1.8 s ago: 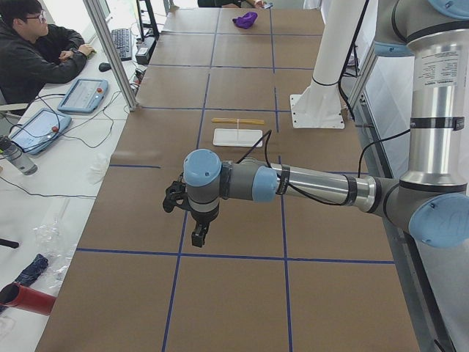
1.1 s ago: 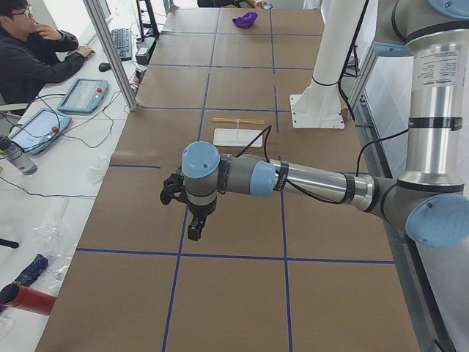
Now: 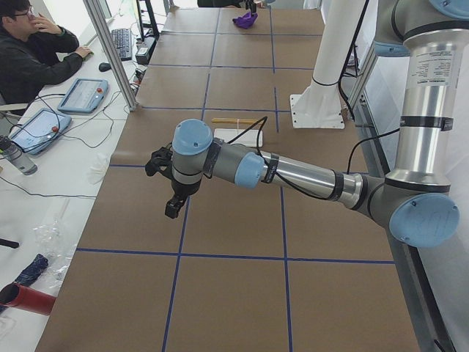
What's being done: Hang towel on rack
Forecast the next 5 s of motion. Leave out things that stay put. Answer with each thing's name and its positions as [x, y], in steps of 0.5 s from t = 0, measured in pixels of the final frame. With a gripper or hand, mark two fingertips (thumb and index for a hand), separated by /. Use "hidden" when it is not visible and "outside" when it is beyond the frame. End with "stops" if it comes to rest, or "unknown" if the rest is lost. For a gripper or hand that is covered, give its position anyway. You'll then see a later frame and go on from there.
purple towel: [245, 21] [245, 21] [245, 21] [241, 21] [231, 20] [222, 21] [221, 32] [220, 43] [219, 56] [220, 70] [223, 73]
left gripper: [169, 218]/[172, 214] [168, 217]/[171, 213] [168, 216]/[171, 213] [167, 214]/[170, 211] [164, 206]/[167, 203] [164, 191]/[167, 189] [181, 154]/[184, 151] [198, 117]/[200, 114] [212, 91]/[214, 88] [220, 84]/[223, 82] [223, 86]/[226, 84]
right gripper: [252, 15]/[256, 14] [253, 17]/[257, 16] [253, 18]/[256, 16] [248, 15]/[250, 14] [236, 9]/[238, 9] [225, 7]/[227, 7] [223, 19]/[225, 19] [220, 31]/[222, 31] [221, 44]/[223, 44] [226, 56]/[228, 56] [229, 59]/[231, 59]

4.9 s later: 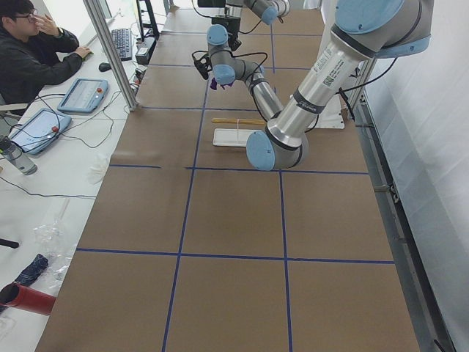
purple towel: [223, 73] [223, 75] [223, 82] [223, 89] [223, 97] [226, 106] [229, 114] [226, 122] [227, 126] stops
left gripper: [223, 86]/[226, 84] [223, 88]/[225, 86] [223, 88]/[225, 86] [223, 87]/[225, 86] [224, 87]/[225, 86] [226, 102]/[227, 101] [227, 118]/[229, 116] [225, 135]/[227, 133] [221, 145]/[224, 144] [218, 162]/[220, 160] [214, 198]/[216, 195]
right gripper: [229, 59]/[231, 59] [229, 59]/[232, 59] [229, 60]/[232, 60] [230, 61]/[234, 61] [230, 61]/[234, 61] [225, 53]/[229, 53] [220, 46]/[223, 44] [216, 31]/[219, 30] [218, 21]/[220, 20] [219, 14]/[221, 13] outside
hand on the left: [40, 28]/[34, 17] [40, 29]/[34, 18] [40, 29]/[34, 19] [40, 29]/[34, 19] [40, 29]/[34, 19] [40, 28]/[35, 19] [40, 28]/[35, 19] [40, 28]/[35, 18] [40, 28]/[35, 18] [40, 28]/[37, 19] [44, 28]/[42, 21]

